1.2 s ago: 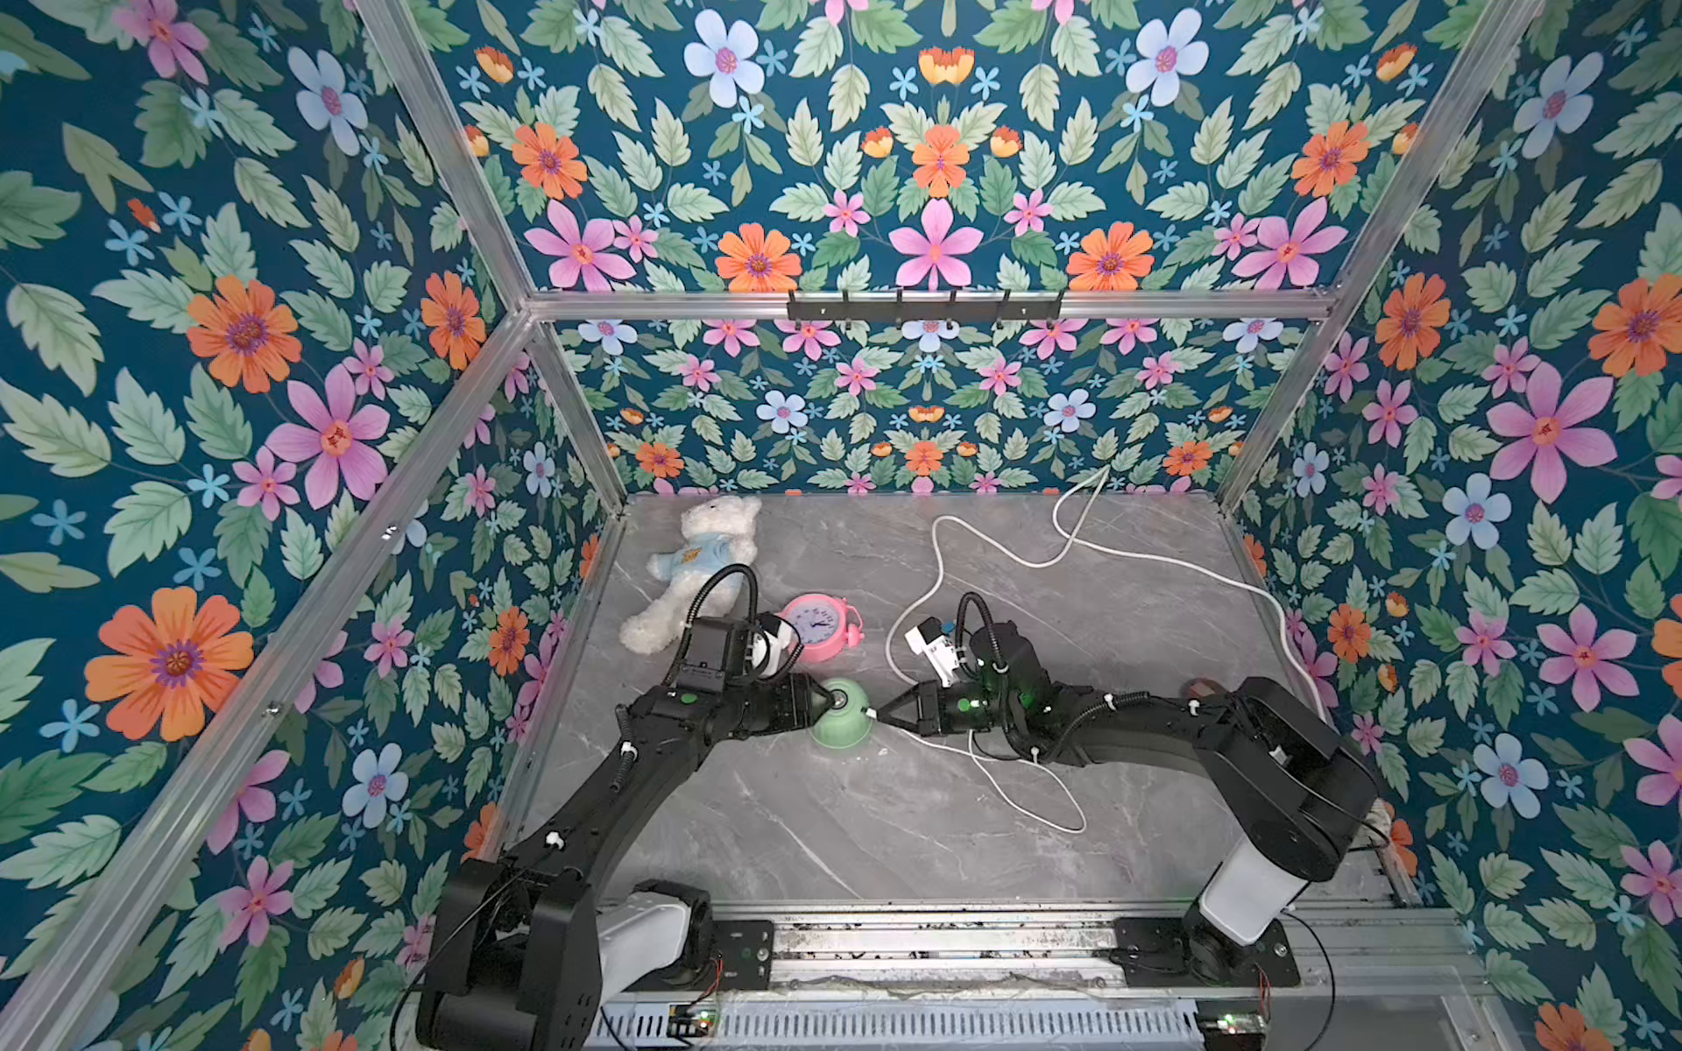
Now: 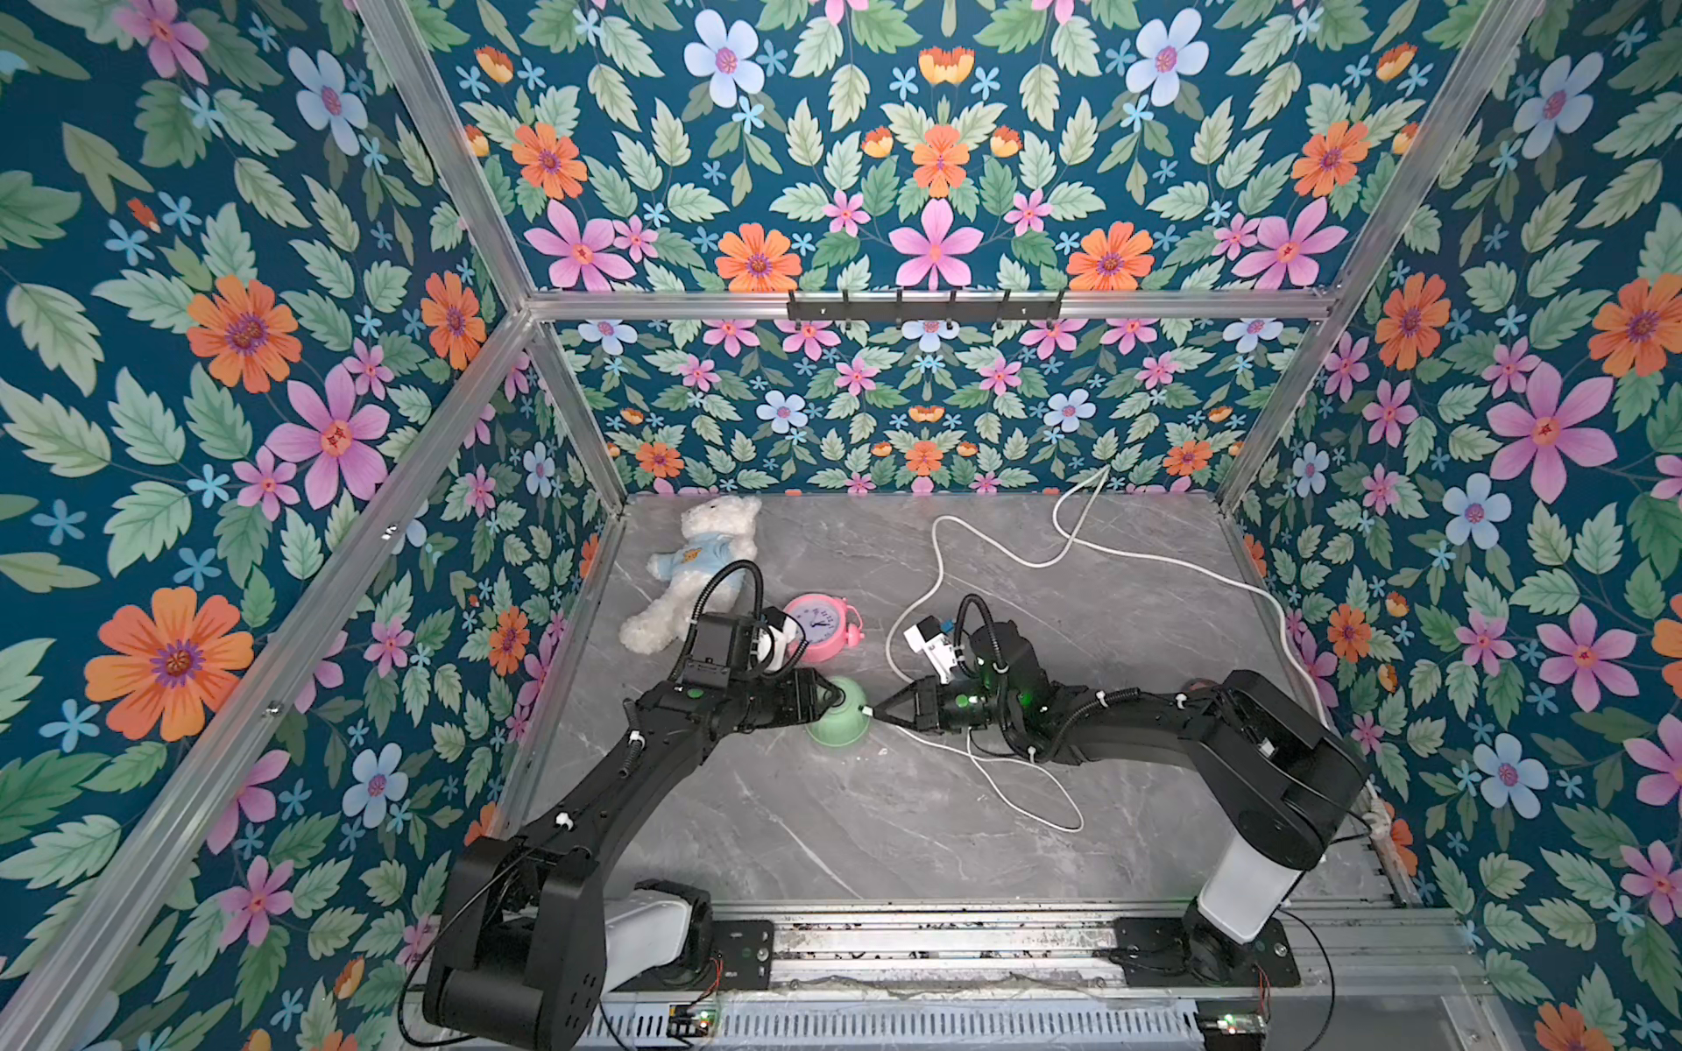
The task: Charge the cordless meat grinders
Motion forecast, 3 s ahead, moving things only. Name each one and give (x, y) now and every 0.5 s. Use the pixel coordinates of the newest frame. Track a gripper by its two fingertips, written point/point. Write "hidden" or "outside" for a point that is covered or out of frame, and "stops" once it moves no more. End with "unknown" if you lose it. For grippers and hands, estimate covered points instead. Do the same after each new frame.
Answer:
robot's left gripper: (808, 699)/(838, 695) (813, 698)/(842, 695) (815, 698)/(844, 697) (814, 697)/(844, 695) (798, 681)/(849, 679) (644, 668)/(710, 648) (650, 673)/(712, 657)
robot's right gripper: (875, 712)/(875, 712) (873, 712)/(873, 712) (872, 712)/(872, 712) (874, 705)/(878, 706) (887, 689)/(902, 689) (1122, 648)/(1156, 654) (1132, 670)/(1165, 674)

